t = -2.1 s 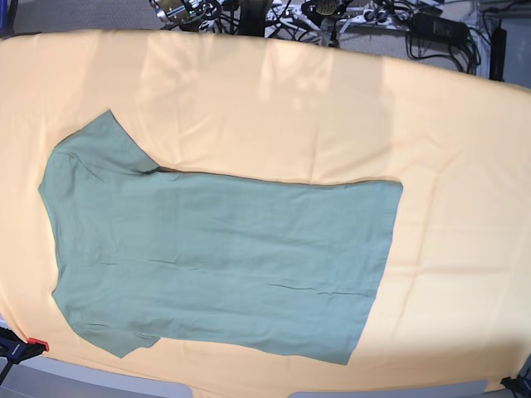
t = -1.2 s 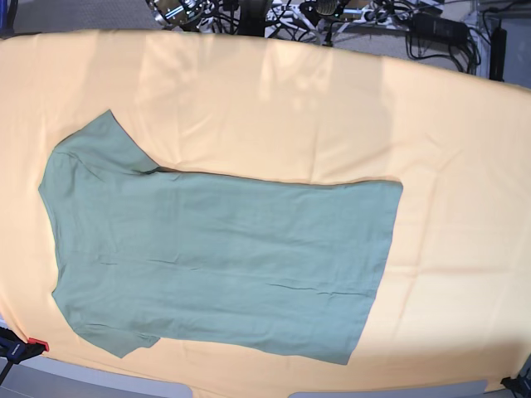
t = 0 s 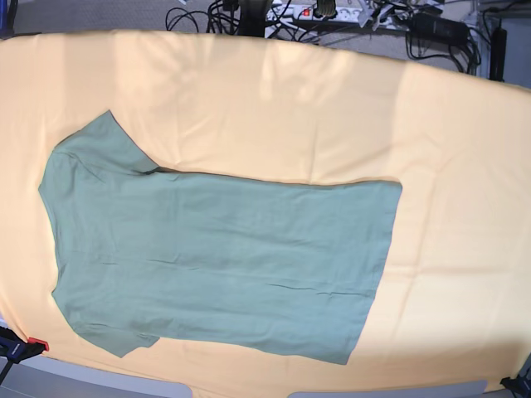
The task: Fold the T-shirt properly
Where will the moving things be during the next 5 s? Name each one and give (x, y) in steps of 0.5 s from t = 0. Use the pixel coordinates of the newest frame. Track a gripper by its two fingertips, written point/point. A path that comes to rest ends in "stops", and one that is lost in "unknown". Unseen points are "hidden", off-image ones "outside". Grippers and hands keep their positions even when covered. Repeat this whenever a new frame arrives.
robot's left gripper: outside outside (412, 61)/(412, 60) (421, 133)/(420, 132) (423, 180)/(416, 151) (401, 199)/(400, 172) (377, 206)/(377, 204) (378, 212)/(378, 210) (377, 211)/(377, 209) (377, 211)/(377, 209) (378, 206)/(378, 203)
robot's right gripper: outside outside (113, 21)/(111, 22) (96, 94)/(95, 95) (100, 120)/(73, 140) (104, 120)/(77, 140) (103, 120)/(76, 140) (86, 136)/(62, 152) (89, 146)/(69, 161) (83, 154)/(82, 155) (71, 160)/(69, 161)

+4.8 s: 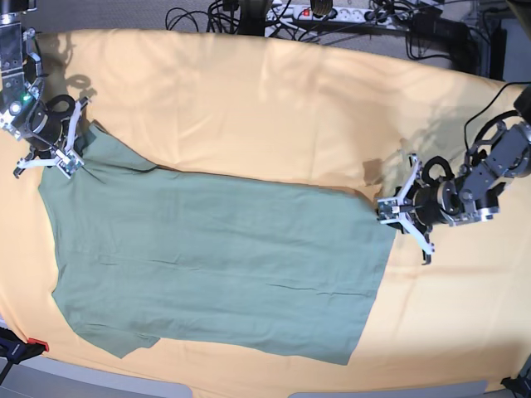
green T-shirt: (207, 255) (207, 237) (208, 212) (213, 176) (214, 165) (214, 177) (214, 184) stops
robot's left gripper: (379, 223)/(379, 220) (392, 197)/(392, 195) (403, 178)/(402, 175) (405, 103)/(405, 101) (407, 88)/(407, 85) (390, 136)/(390, 133) (395, 163)/(395, 161) (398, 183)/(397, 181) (400, 192)/(397, 160) (408, 197)/(405, 166) (416, 204)/(411, 172)
robot's right gripper: (76, 161)/(74, 162) (63, 141)/(61, 143) (61, 113)/(60, 115) (51, 79)/(49, 80) (48, 72)/(46, 73) (49, 106)/(47, 107) (63, 121)/(61, 122) (58, 138)/(56, 140) (50, 147)/(35, 158) (40, 157)/(21, 170) (42, 125)/(25, 142)

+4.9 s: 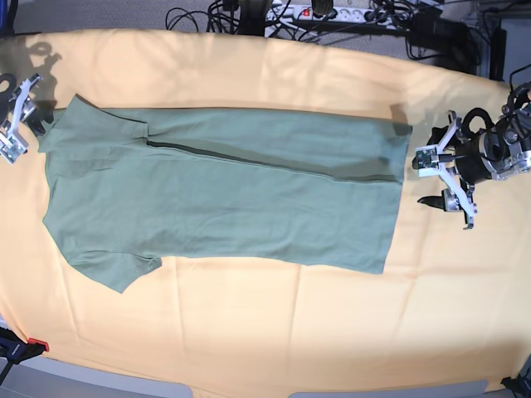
green T-shirt: (214, 187) (214, 187) (214, 187) (214, 187) (214, 187) (214, 187) (214, 187) (214, 185) (214, 173) (214, 153) (214, 137)
robot's left gripper: (418, 204)/(414, 172) (402, 195)/(398, 162) (401, 189)/(399, 156) (400, 183)/(399, 150) (384, 151)/(389, 117) (382, 155)/(387, 124) (386, 141)/(386, 139) (385, 141)/(386, 139) (401, 130)/(401, 128) (398, 108)/(398, 106) (403, 86)/(404, 84)
robot's right gripper: (42, 133)/(25, 150) (46, 102)/(31, 120) (59, 103)/(41, 125) (51, 118)/(40, 130) (50, 122)/(43, 130) (54, 118)/(40, 134) (54, 118)/(39, 133) (46, 118)/(45, 121) (43, 96)/(42, 98) (43, 68)/(42, 71) (42, 63)/(40, 65)

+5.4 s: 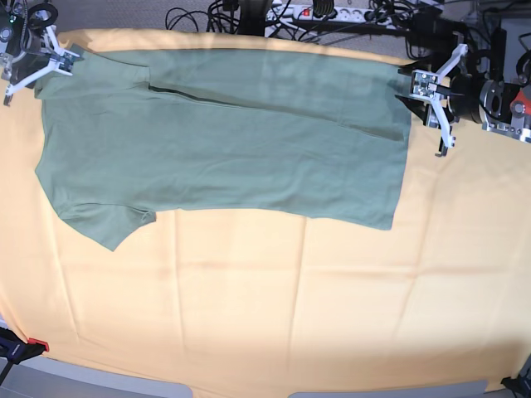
robot's left gripper: (398, 97)/(402, 73) (398, 131)/(398, 105) (437, 232)/(427, 215) (418, 219)/(407, 213) (397, 221)/(385, 215) (407, 235)/(394, 230) (373, 221)/(362, 213) (376, 231)/(374, 231) stops
robot's right gripper: (50, 54)/(41, 73) (39, 87)/(27, 107) (7, 127)/outside (8, 123)/outside (11, 116)/outside (11, 115)/outside (13, 119)/outside (11, 171)/outside (33, 208)/(17, 203) (55, 224)/(43, 214) (83, 220)/(71, 213)

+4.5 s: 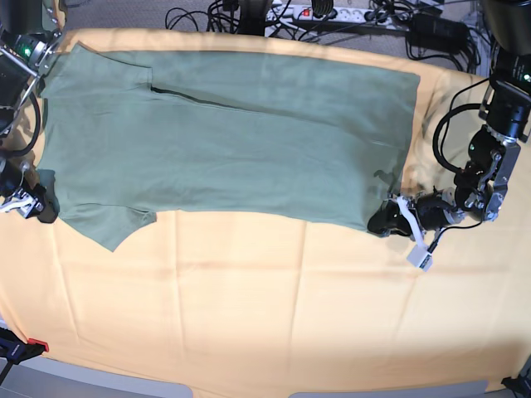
green T-shirt: (217, 138) (218, 140) (219, 142) (222, 161) (224, 192) (223, 196) (219, 182) (216, 176) (214, 172) (214, 169) (214, 167)
robot's left gripper: (375, 231)/(374, 230) (374, 231)/(373, 230) (375, 231)/(373, 230) (377, 256)/(375, 256) (372, 292)/(370, 291) (350, 243)/(349, 242) (374, 243)/(373, 242) (378, 235)/(377, 234) (383, 232)/(382, 231) (383, 211)/(382, 210) (386, 217)/(375, 205)
robot's right gripper: (55, 224)/(43, 214) (83, 220)/(71, 213) (68, 222)/(66, 221) (57, 247)/(55, 247) (72, 263)/(69, 263) (76, 248)/(73, 248) (69, 230)/(67, 231) (63, 230)/(60, 230) (61, 219)/(59, 219) (58, 211)/(56, 211) (68, 226)/(47, 231)

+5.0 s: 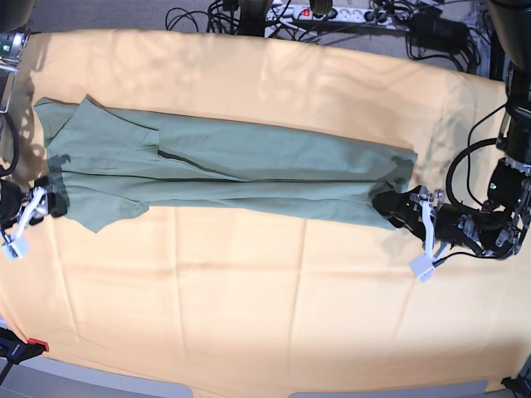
robot's left gripper: (387, 216)/(376, 205) (381, 195)/(371, 185) (387, 197)/(376, 187) (386, 199)/(376, 189) (391, 202)/(380, 192) (393, 202)/(382, 192) (449, 272)/(437, 267) (492, 268)/(480, 265) (463, 217)/(449, 217) (421, 200)/(408, 200) (380, 176)/(373, 173)
robot's right gripper: (67, 220)/(46, 226) (106, 232)/(84, 237) (125, 221)/(107, 222) (114, 225)/(113, 225) (119, 194)/(117, 195) (115, 161)/(113, 162) (87, 186)/(79, 195) (74, 176)/(73, 176) (89, 159)/(88, 159) stops

